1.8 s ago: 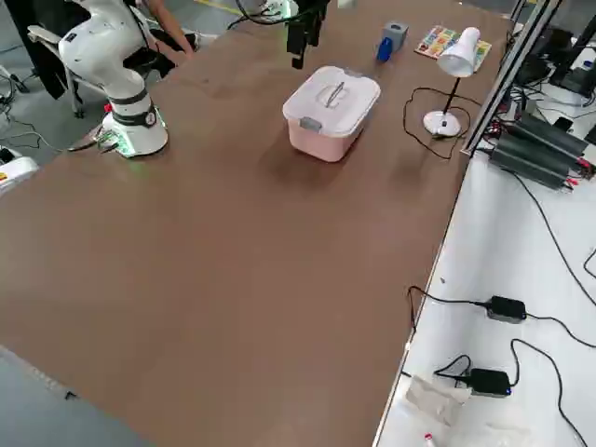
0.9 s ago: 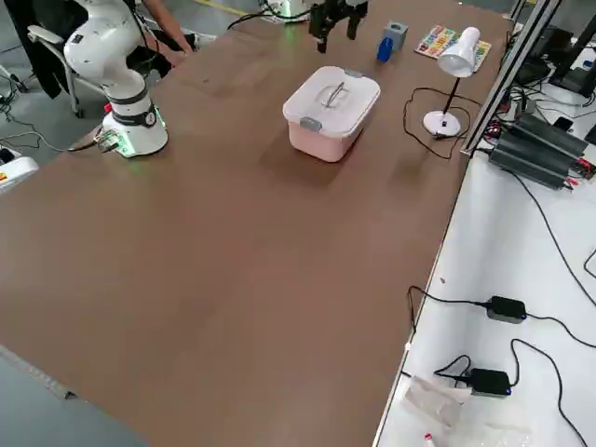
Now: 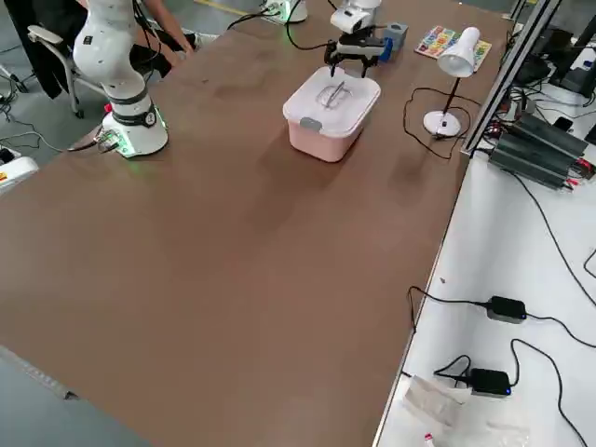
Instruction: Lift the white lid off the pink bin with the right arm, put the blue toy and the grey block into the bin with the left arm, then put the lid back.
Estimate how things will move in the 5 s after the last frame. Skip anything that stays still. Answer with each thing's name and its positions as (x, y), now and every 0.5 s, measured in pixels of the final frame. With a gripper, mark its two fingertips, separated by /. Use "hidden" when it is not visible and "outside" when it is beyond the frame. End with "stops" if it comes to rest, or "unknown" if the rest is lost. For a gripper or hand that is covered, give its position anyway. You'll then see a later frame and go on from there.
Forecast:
blue toy: (385, 49) (385, 49) (385, 49) (385, 49) (385, 49) (385, 49) (385, 49) (386, 49) (389, 48) (391, 45) (403, 29)
robot's left gripper: outside outside outside (411, 11)/(415, 4) (400, 31)/(405, 23) (385, 45)/(390, 37) (382, 50)/(386, 43) (384, 49)/(387, 44) (385, 49)/(388, 44) (388, 48)/(390, 43) (403, 28)/(406, 22)
robot's right gripper: (333, 75)/(362, 76) (329, 80)/(357, 82) (326, 86)/(353, 87) (326, 89)/(353, 90) (327, 95)/(351, 96) (336, 96)/(347, 96) (343, 95)/(344, 95) (343, 95)/(344, 95) (340, 94)/(342, 94) (342, 87)/(344, 87) (346, 71)/(348, 71)

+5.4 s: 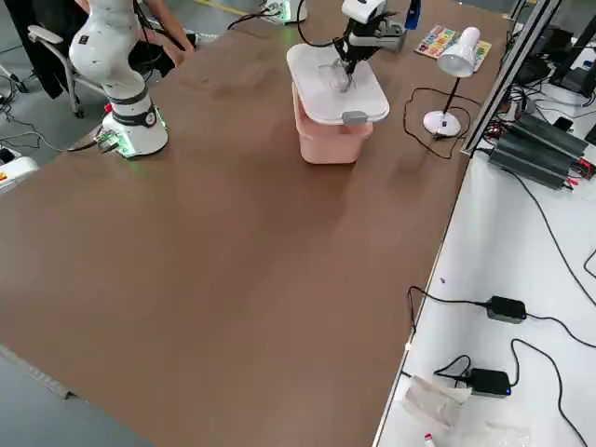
white lid with handle: (337, 82) (333, 95) (329, 108) (327, 114) (327, 115) (326, 117) (325, 118) (321, 120) stops
robot's left gripper: (410, 16)/(412, 11) (407, 6)/(405, 2) (376, 39)/(373, 38) (348, 73)/(345, 70) (356, 59)/(351, 52) (399, 25)/(394, 16) (404, 17)/(404, 8) (402, 24)/(404, 16) (393, 36)/(394, 28) (394, 36)/(395, 32) (399, 27)/(399, 24)
robot's right gripper: (348, 71)/(350, 71) (345, 84)/(347, 84) (342, 95)/(344, 94) (340, 101)/(342, 101) (339, 102)/(341, 101) (339, 102)/(341, 102) (338, 104)/(340, 103) (332, 106)/(335, 106) stops

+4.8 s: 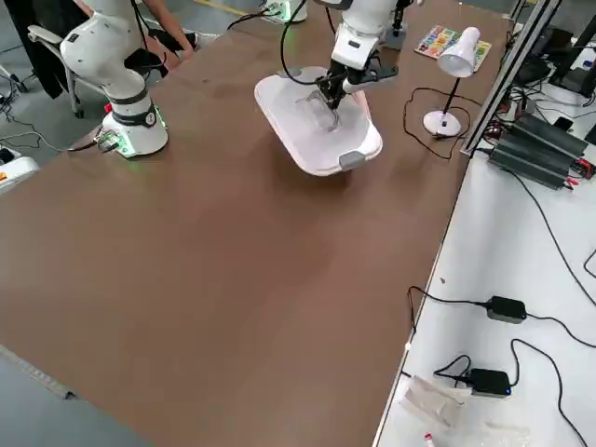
white lid with handle: (319, 121) (319, 121) (319, 121) (319, 121) (319, 121) (322, 115) (328, 104) (334, 94) (335, 96) stops
grey block: (394, 35) (405, 19) (394, 23) (367, 42) (340, 61) hidden hidden hidden hidden hidden hidden
robot's left gripper: (396, 34)/(396, 31) (408, 13)/(408, 10) (402, 3)/(399, 1) (378, 23)/(374, 22) (347, 61)/(343, 61) (357, 57)/(345, 56) (394, 26)/(380, 22) outside outside outside outside
robot's right gripper: (332, 106)/(334, 106) (332, 107)/(334, 106) (332, 106)/(334, 106) (332, 106)/(334, 106) (332, 106)/(334, 106) (332, 106)/(334, 106) (334, 101)/(337, 101) (346, 83)/(348, 83) (347, 87)/(349, 87) (347, 90)/(349, 90) (345, 93)/(347, 94)

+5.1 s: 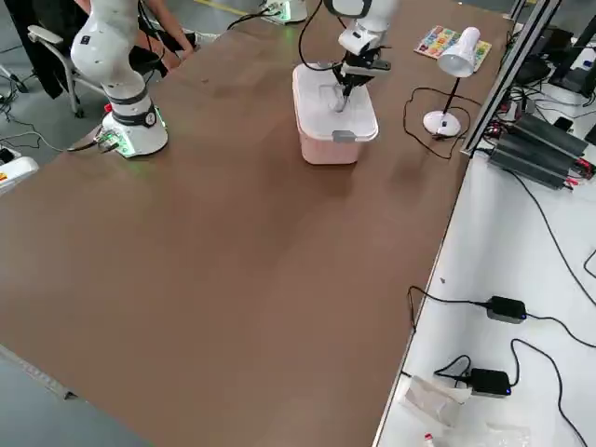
robot's right gripper: (345, 93)/(347, 94) (345, 94)/(347, 94) (340, 94)/(342, 95) (338, 94)/(340, 94) (337, 95)/(340, 96) (340, 95)/(342, 95) (343, 96)/(344, 97) (338, 95)/(355, 97) (342, 85)/(369, 84) (347, 119)/(364, 105) (325, 105)/(342, 87)

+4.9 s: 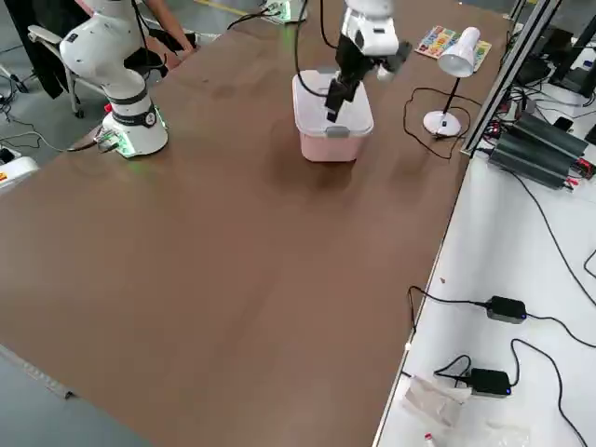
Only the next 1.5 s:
robot's right gripper: (332, 119)/(348, 100) (290, 46)/(312, 30) (299, 67)/(321, 50) (298, 66)/(320, 49)

